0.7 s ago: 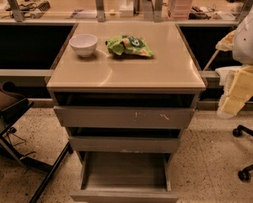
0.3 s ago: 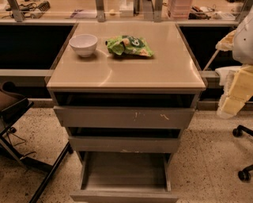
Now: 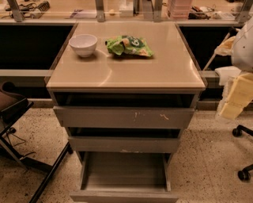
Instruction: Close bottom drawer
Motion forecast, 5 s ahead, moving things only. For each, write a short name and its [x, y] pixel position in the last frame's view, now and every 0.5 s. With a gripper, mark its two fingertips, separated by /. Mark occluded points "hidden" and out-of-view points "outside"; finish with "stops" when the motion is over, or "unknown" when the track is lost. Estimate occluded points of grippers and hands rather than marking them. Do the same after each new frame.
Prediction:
robot gripper: [221, 120]/[215, 52] [205, 146]/[202, 81] [195, 161]/[196, 105] [186, 170]/[193, 127] [177, 180]/[190, 150] [176, 182]/[189, 153] [173, 193]/[185, 163] [171, 201]/[181, 177] [171, 201]/[179, 195] outside outside

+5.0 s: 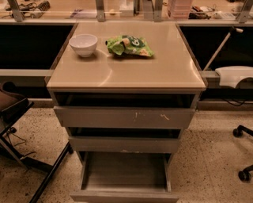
gray drawer: [125, 178] [125, 178] [125, 174] [125, 168] [125, 164] [125, 161] [125, 160] [125, 159] [125, 158] [125, 157] [125, 154]
robot gripper: outside [165, 201]/[171, 201] [163, 201]/[169, 196] [157, 201]/[163, 189] [149, 201]/[152, 183] [146, 201]/[146, 180] [147, 201]/[149, 177] [148, 201]/[152, 175] [148, 199]/[153, 175] [149, 196]/[155, 174] [152, 190]/[159, 169]

